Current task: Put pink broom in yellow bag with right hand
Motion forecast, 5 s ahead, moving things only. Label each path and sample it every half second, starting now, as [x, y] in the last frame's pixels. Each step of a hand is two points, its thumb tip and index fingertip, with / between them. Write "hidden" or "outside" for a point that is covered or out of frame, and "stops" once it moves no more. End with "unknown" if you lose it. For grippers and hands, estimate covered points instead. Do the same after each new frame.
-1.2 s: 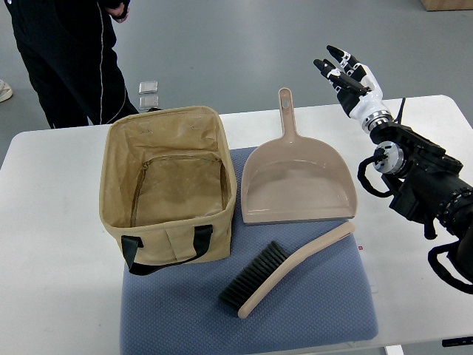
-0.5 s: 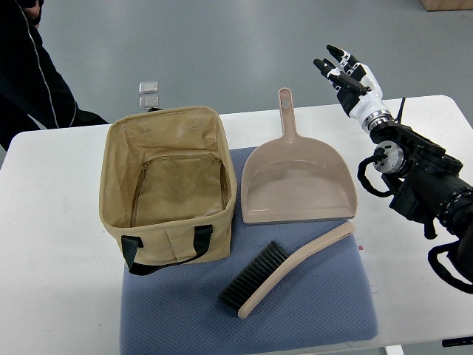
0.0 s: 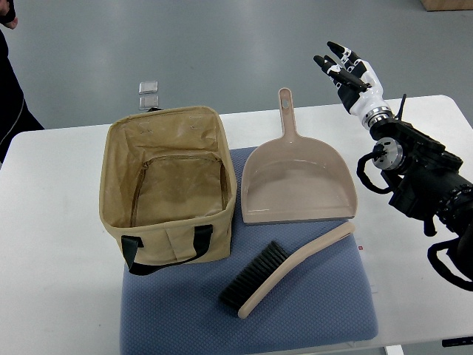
white and black robot hand: [324, 69]/[314, 58] [302, 76]/[290, 55] [289, 135]/[269, 113] [328, 204]/[295, 194] [342, 229]/[310, 218] [331, 247]/[302, 232] [322, 256]/[294, 240] [319, 257]/[293, 242] [313, 248]/[293, 237] [310, 245]/[294, 239] [310, 243]/[295, 239]
human hand: [7, 9]/[13, 26] [6, 35]/[2, 48] outside outside outside outside outside outside outside outside outside

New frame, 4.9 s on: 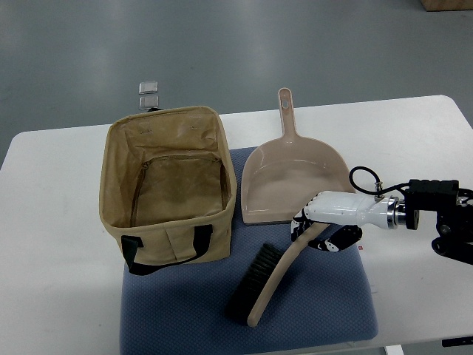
pink hand broom with black bristles: [277, 269] [283, 264] [299, 209] [314, 153] [272, 82] [188, 147] [187, 161] [186, 174] [186, 188] stops
white and black robot hand: [309, 244]/[293, 240] [316, 237]/[300, 232] [337, 187]/[323, 180] [358, 136]/[345, 128] [320, 59]/[306, 50] [226, 119]/[213, 114] [242, 106]/[232, 91] [260, 94]/[252, 68] [277, 81]/[272, 45] [345, 73]/[336, 59] [359, 74]/[349, 63]

